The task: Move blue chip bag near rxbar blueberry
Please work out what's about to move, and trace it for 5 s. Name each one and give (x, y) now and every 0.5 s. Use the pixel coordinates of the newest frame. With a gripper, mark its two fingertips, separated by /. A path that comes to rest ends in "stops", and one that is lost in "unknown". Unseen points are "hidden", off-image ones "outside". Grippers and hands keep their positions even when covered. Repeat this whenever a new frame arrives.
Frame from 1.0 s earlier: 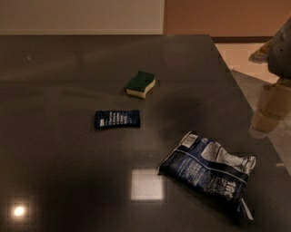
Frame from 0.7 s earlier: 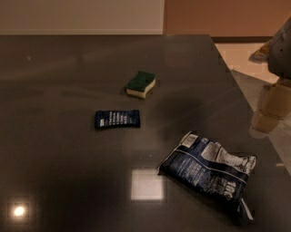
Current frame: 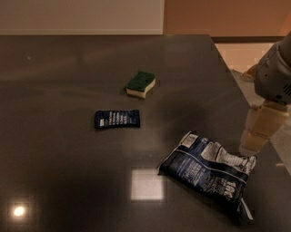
blue chip bag: (208, 170) (208, 170) (208, 170) (207, 169) (202, 165) (197, 157) (190, 141) (181, 126) (169, 111) (161, 110) (160, 113)
robot gripper: (245, 153)/(241, 77) (238, 168)/(230, 97) (232, 181)/(222, 112) (228, 187)/(217, 123) (223, 183)/(216, 136) (217, 172)/(213, 141) (209, 150)/(207, 129) (199, 131)/(198, 117) (185, 116)/(184, 103) (177, 115)/(176, 99) (175, 121)/(172, 97)

